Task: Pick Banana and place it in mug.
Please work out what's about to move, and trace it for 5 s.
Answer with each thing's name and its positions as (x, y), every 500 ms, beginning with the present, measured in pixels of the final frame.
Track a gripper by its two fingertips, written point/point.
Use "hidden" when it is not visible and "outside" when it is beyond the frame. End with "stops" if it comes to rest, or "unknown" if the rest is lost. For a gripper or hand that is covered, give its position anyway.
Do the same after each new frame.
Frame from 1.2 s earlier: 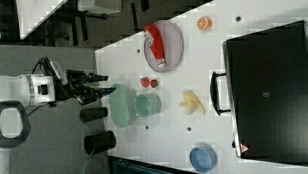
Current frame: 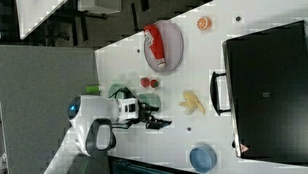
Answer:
yellow peeled toy banana: (192, 102) (193, 103) (193, 102) (189, 100) (162, 98) (110, 95) (106, 105) (122, 118) (136, 107) (143, 104) (145, 105)
black robot gripper: (159, 109)/(171, 123) (170, 102)/(184, 112) (180, 97)/(193, 103) (183, 98)/(192, 102) (160, 97)/(167, 100) (110, 95)/(115, 97) (105, 106)/(110, 109) (117, 117)/(124, 123) (125, 106)/(134, 114) (114, 101)/(124, 113) (100, 100)/(110, 116)

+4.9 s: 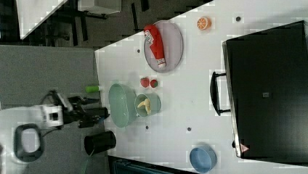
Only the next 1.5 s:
black robot gripper: (100, 100)/(110, 115) (101, 100)/(112, 121) (104, 101)/(114, 125) (109, 102)/(118, 126)

